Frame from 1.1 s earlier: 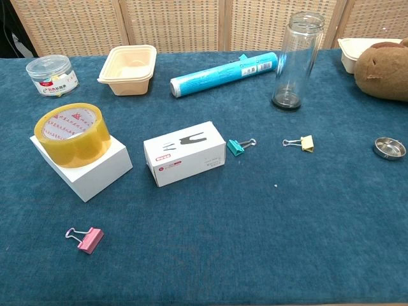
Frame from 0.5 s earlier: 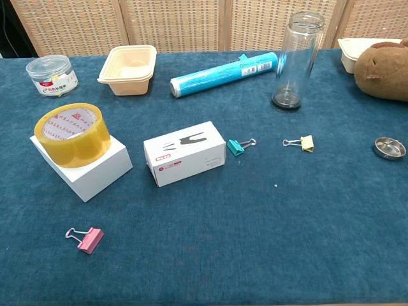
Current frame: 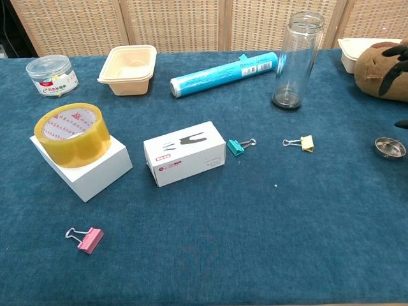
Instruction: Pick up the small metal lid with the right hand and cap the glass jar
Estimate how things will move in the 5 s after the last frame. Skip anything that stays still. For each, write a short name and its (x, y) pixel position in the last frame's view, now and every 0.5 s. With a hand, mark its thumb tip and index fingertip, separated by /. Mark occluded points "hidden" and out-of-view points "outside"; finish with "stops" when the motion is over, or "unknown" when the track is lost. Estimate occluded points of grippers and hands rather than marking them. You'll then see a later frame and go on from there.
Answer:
small round metal lid: (390, 149) (390, 149) (390, 149) (390, 149) (387, 147) (388, 147) (395, 130) (407, 56) (369, 1) (319, 5) (309, 13)
right robot hand: (395, 124)/(381, 94) (381, 135)/(374, 115) (389, 142)/(384, 127) (386, 145)/(384, 132) (383, 142)/(384, 136) (383, 142)/(386, 138) (390, 126)/(394, 122) outside outside outside (305, 5)/(308, 4)

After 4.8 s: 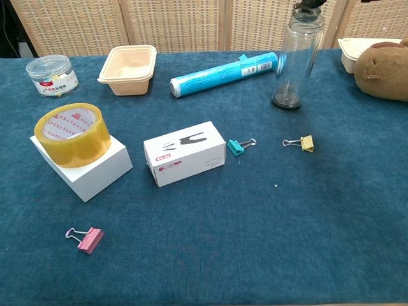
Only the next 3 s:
small round metal lid: (307, 13) (313, 14) (314, 14) (311, 15) (308, 18) (307, 22) (307, 22)
right robot hand: (303, 3)/(307, 4) (307, 7)/(311, 4) (307, 8)/(310, 4) (304, 8)/(307, 4) (301, 8)/(301, 4) (301, 8)/(293, 3) outside

